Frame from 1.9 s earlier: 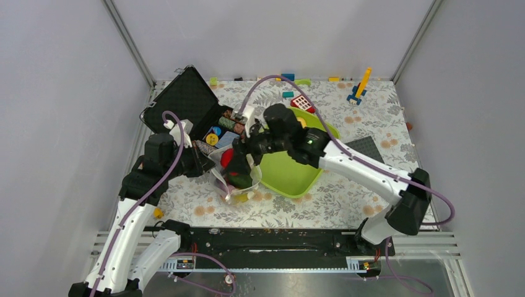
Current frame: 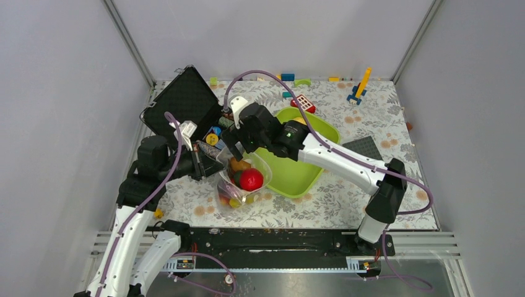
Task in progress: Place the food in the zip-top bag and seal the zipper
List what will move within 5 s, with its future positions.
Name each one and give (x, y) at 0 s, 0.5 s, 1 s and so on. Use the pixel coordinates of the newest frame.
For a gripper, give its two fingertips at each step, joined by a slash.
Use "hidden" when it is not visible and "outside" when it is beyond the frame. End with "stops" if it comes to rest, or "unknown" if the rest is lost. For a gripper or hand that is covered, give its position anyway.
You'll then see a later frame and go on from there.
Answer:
clear polka-dot zip-top bag: (242, 179) (242, 178) (241, 178) (241, 179) (239, 172) (237, 168) (236, 169) (236, 177) stops
red apple: (252, 179) (252, 181) (252, 183) (253, 185) (247, 182) (245, 179) (245, 182) (242, 193) stops
dark green avocado: (240, 177) (240, 178) (240, 180) (240, 181) (243, 171) (242, 166) (243, 166) (241, 176) stops
brown potato: (239, 165) (239, 164) (239, 164) (241, 166) (242, 160) (239, 153) (238, 152) (238, 161) stops
right gripper: (239, 159)/(250, 152) (256, 173)/(266, 165) (265, 178)/(272, 173) (269, 177)/(272, 177) (258, 164)/(261, 166) (257, 155)/(260, 158) (259, 157)/(265, 158) (268, 172)/(285, 162) (293, 138)/(308, 138) (290, 126)/(310, 128) (287, 124)/(308, 128)

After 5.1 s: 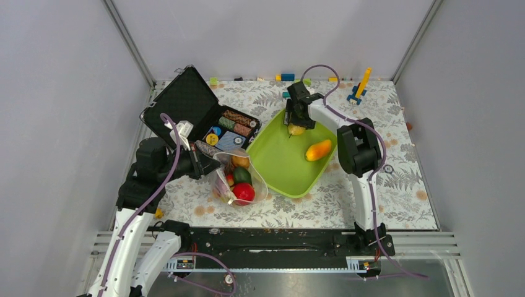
yellow pear: (296, 128) (290, 133) (263, 155) (246, 167) (242, 170) (241, 176) (239, 178) (237, 176) (235, 175) (233, 173) (232, 172)
right gripper: (286, 125)/(307, 129) (282, 131)/(298, 133) (258, 168)/(270, 145) (240, 176)/(259, 175) (236, 180)/(256, 179) (236, 186)/(255, 187) (238, 186)/(257, 189) (245, 183)/(264, 186) (251, 179)/(272, 182) (257, 175)/(279, 178) (264, 171)/(287, 175)

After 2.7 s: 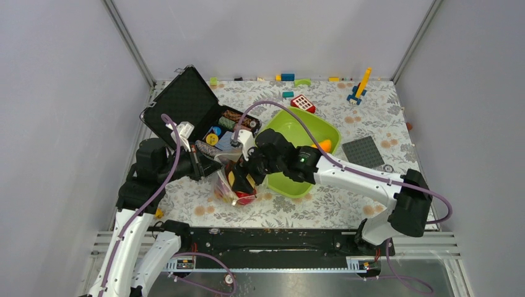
red apple: (244, 193) (244, 192) (243, 191) (243, 190) (242, 189) (242, 188) (241, 186) (240, 185) stops
yellow pear: (240, 179) (238, 177) (236, 176) (234, 174) (233, 173) (231, 171) (229, 170) (228, 168) (226, 166) (224, 165) (222, 163)
right gripper: (235, 189)/(253, 191) (241, 185)/(260, 188) (247, 181)/(268, 184) (254, 177)/(275, 180) (260, 173)/(283, 177) (267, 169)/(290, 173) (273, 165)/(298, 170) (280, 161)/(305, 166) (286, 157)/(313, 163) (292, 153)/(320, 159) (299, 149)/(328, 155)

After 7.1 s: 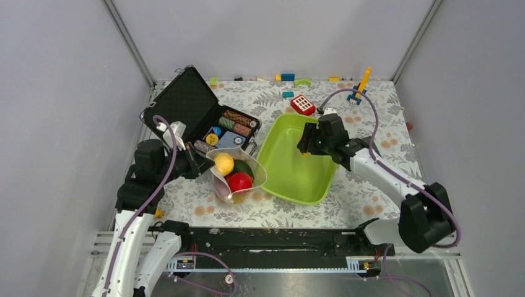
clear polka-dot zip-top bag: (235, 175) (235, 175) (236, 175) (238, 176) (237, 175) (236, 174) (236, 174) (237, 172) (239, 171) (242, 172) (268, 172)
green plastic tray: (298, 159) (298, 159) (298, 159) (299, 159) (299, 159) (299, 159) (299, 159) (299, 159) (299, 159) (300, 159) (315, 151)
red apple: (240, 182) (240, 182) (240, 182) (240, 183) (241, 180) (241, 178) (241, 178) (241, 179) (241, 179) (242, 181) (271, 182)
yellow pear: (223, 163) (223, 163) (223, 163) (224, 163) (225, 162) (225, 162) (225, 162) (226, 162) (227, 161) (230, 162) (259, 163)
orange mango: (308, 144) (275, 136) (247, 161) (244, 172) (246, 167) (248, 163) (249, 161) (251, 161) (253, 162) (253, 165) (276, 164)
left gripper: (215, 162)/(214, 164) (215, 162)/(214, 164) (215, 162)/(214, 164) (218, 163)/(217, 166) (219, 163)/(218, 165) (220, 162)/(219, 165) (219, 162)/(218, 164) (219, 162)/(218, 164) (220, 162)/(219, 164) (224, 161)/(223, 163) (256, 162)/(255, 165)
right gripper: (299, 148)/(313, 153) (272, 149)/(284, 135) (252, 173)/(261, 155) (245, 180)/(260, 165) (243, 173)/(258, 165) (241, 167)/(257, 165) (236, 167)/(257, 166) (250, 161)/(265, 165) (261, 159)/(269, 165) (265, 163)/(268, 166) (286, 162)/(289, 165)

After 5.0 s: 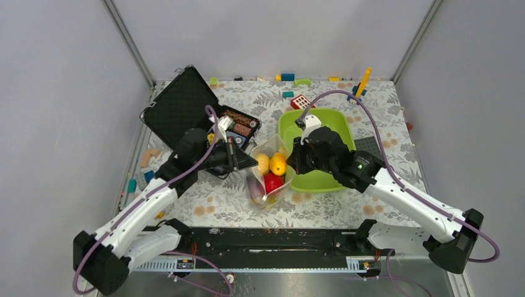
clear polka-dot zip-top bag: (270, 171) (269, 166) (264, 158) (264, 156) (265, 155) (264, 156) (264, 168) (262, 176) (260, 180) (259, 183) (259, 185)
red apple: (273, 182) (271, 175) (267, 164) (267, 161) (266, 160) (264, 161) (261, 172) (261, 177) (262, 179) (261, 181) (260, 183)
yellow pear: (262, 163) (263, 159) (258, 151) (258, 148) (259, 148) (258, 148) (261, 157) (260, 162) hidden hidden hidden
orange mango: (278, 164) (277, 157) (270, 144) (270, 141) (270, 140) (270, 142) (274, 156) (274, 163) (275, 165) stops
left gripper: (258, 162)/(258, 165) (250, 166)/(248, 170) (252, 175)/(242, 186) (259, 175)/(249, 192) (259, 171)/(252, 184) (254, 167)/(252, 171) (250, 174)/(249, 178) (250, 177)/(248, 180) (249, 176)/(248, 180) (247, 176)/(246, 180) (246, 179)/(244, 183)
right gripper: (288, 162)/(290, 165) (284, 152)/(287, 156) (280, 138)/(283, 141) (281, 135)/(283, 138) (281, 134)/(283, 138) (280, 137)/(284, 144) (271, 146)/(279, 173) (251, 158)/(261, 184) (242, 163)/(249, 178) (241, 166)/(244, 173) (243, 172)/(244, 176)

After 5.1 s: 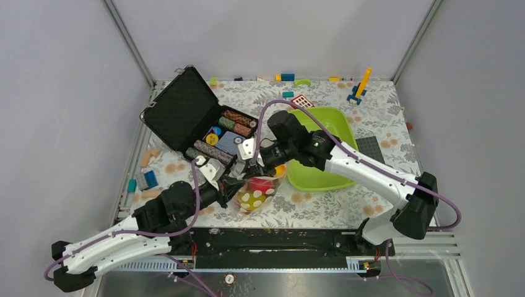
clear polka-dot zip-top bag: (258, 185) (257, 185) (253, 183) (243, 181) (234, 178) (236, 179) (239, 180) (243, 187) (246, 193) (250, 184) (250, 175)
red apple: (260, 184) (257, 182) (249, 178) (239, 176) (229, 174) (229, 175) (232, 177) (236, 181) (239, 185) (245, 173) (245, 163)
orange mango: (276, 170) (275, 171) (272, 174) (262, 174) (251, 173) (251, 175) (253, 178) (257, 180) (261, 182) (265, 169) (265, 161)
dark green avocado: (268, 190) (266, 190) (260, 189) (251, 189) (242, 189) (243, 190) (244, 192) (250, 198) (257, 204) (261, 193) (259, 181)
left gripper: (245, 180)/(244, 184) (241, 180)/(240, 184) (230, 174)/(229, 177) (216, 173)/(215, 176) (201, 172)/(201, 176) (201, 173)/(201, 176) (202, 173)/(203, 176) (208, 177)/(209, 180) (216, 181)/(216, 184) (220, 163)/(220, 167) (221, 146)/(230, 168)
right gripper: (243, 173)/(244, 177) (245, 171)/(247, 174) (253, 164)/(254, 167) (261, 160)/(262, 163) (269, 157)/(270, 159) (272, 159)/(273, 161) (273, 162)/(274, 166) (276, 164)/(277, 167) (279, 166)/(280, 169) (282, 151)/(284, 154) (279, 148)/(294, 146)

